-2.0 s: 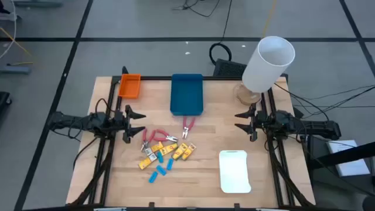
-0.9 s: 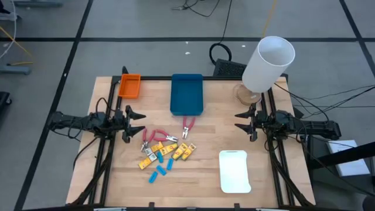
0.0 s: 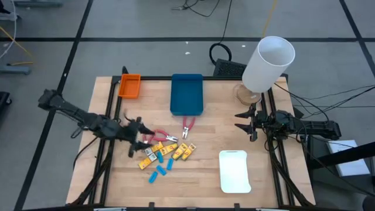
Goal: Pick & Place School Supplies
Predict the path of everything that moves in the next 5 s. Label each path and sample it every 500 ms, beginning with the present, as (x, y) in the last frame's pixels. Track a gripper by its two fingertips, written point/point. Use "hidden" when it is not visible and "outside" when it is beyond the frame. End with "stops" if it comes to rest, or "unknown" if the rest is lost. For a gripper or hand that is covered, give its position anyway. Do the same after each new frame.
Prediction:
robot's left gripper: (157, 137)/(155, 148) (158, 167)/(161, 178) (148, 177)/(156, 185) (145, 178)/(154, 184) (145, 177)/(154, 182) (148, 178)/(152, 181) (149, 179)/(151, 180) (150, 177)/(151, 178) (161, 165)/(162, 166) (185, 142)/(186, 144) (204, 127)/(204, 128)

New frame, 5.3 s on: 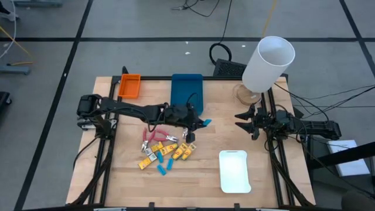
blue eraser: (206, 123) (209, 123) (210, 124) (210, 124) (210, 125) (210, 125) (210, 125) (210, 125) (210, 125) (212, 127) (223, 143)
robot's left gripper: (207, 124)/(207, 125) (210, 124)/(210, 125) (211, 126)/(211, 127) (211, 126)/(211, 128) (211, 127)/(211, 128) (210, 127)/(210, 128) (210, 127)/(210, 128) (210, 127)/(210, 128) (210, 127)/(210, 129) (207, 129)/(207, 136) (191, 118)/(191, 129)
robot's right gripper: (235, 124)/(234, 117) (234, 122)/(234, 116) (234, 121)/(233, 115) (229, 126)/(228, 120) (222, 128)/(221, 121) (215, 128)/(214, 121) (211, 128)/(210, 120) (210, 127)/(209, 122) (210, 125)/(210, 124) (210, 125)/(210, 124) (220, 145)/(219, 144)

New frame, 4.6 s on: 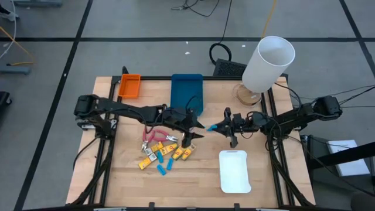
blue eraser: (212, 128) (225, 147) (233, 161) (233, 165) (231, 166) stops
robot's left gripper: (204, 127)/(203, 136) (187, 116)/(188, 126) (181, 114)/(184, 123) (181, 114)/(184, 123) (181, 114)/(184, 123) (181, 114)/(184, 123) (182, 119)/(183, 128) (181, 128)/(181, 137) (170, 148)/(172, 158) (160, 158)/(167, 165) (155, 158)/(164, 161)
robot's right gripper: (211, 128)/(211, 127) (223, 149)/(223, 148) (231, 161)/(231, 159) (232, 164)/(232, 163) (232, 164)/(232, 162) (232, 165)/(232, 161) (232, 168)/(231, 163) (228, 160)/(226, 154) (236, 145)/(234, 139) (240, 146)/(238, 133) (241, 145)/(239, 133)

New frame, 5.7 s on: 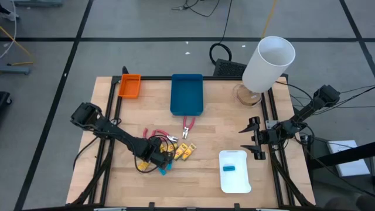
blue eraser: hidden hidden hidden hidden hidden hidden (193, 131) (201, 133) (204, 137) stops
robot's left gripper: (153, 155)/(162, 157) (155, 156)/(159, 157) (155, 157)/(158, 158) (156, 156)/(158, 157) (161, 150)/(162, 151) (185, 140)/(185, 141) (194, 127)/(195, 129) (203, 133)/(203, 134) (206, 137)/(207, 138) stops
robot's right gripper: (241, 145)/(239, 133) (241, 145)/(239, 133) (241, 145)/(239, 133) (241, 145)/(239, 133) (241, 145)/(239, 133) (234, 141)/(234, 130) (224, 137)/(224, 127) (216, 137)/(217, 127) (209, 140)/(209, 130) (204, 144)/(203, 134) (204, 142)/(204, 135)

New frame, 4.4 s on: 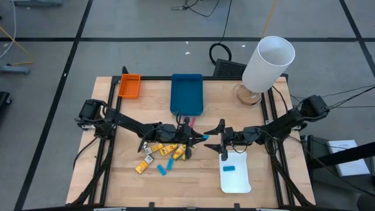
blue eraser: (204, 137) (204, 138) (204, 138) (204, 138) (205, 139) (214, 150) (224, 161) (229, 167) (234, 174) (233, 183) (233, 183)
robot's left gripper: (206, 138)/(207, 139) (206, 139)/(206, 141) (206, 139)/(206, 141) (206, 139)/(206, 141) (206, 139)/(206, 142) (199, 136)/(199, 147) (188, 129)/(191, 141) (185, 130)/(189, 140) stops
robot's right gripper: (204, 144)/(203, 134) (204, 142)/(204, 135) (204, 141)/(204, 136) (204, 139)/(204, 137) (204, 141)/(204, 139) (206, 144)/(206, 143) (226, 166)/(226, 165) (231, 174)/(231, 173) (232, 174)/(231, 172) (232, 180)/(230, 175) (231, 171)/(228, 165)

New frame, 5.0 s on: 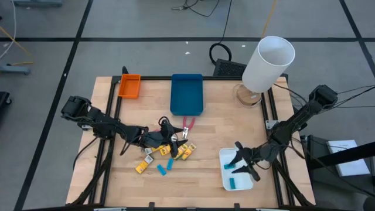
robot's left gripper: (184, 130)/(188, 140) (181, 151)/(182, 161) (167, 159)/(172, 168) (152, 165)/(158, 174) (159, 160)/(161, 171) (160, 162)/(160, 174) (163, 161)/(167, 171) (157, 163)/(159, 174) (153, 168)/(153, 178) (153, 169)/(154, 176) (157, 169)/(157, 173)
robot's right gripper: (231, 172)/(229, 166) (228, 162)/(225, 154) (226, 153)/(225, 145) stops

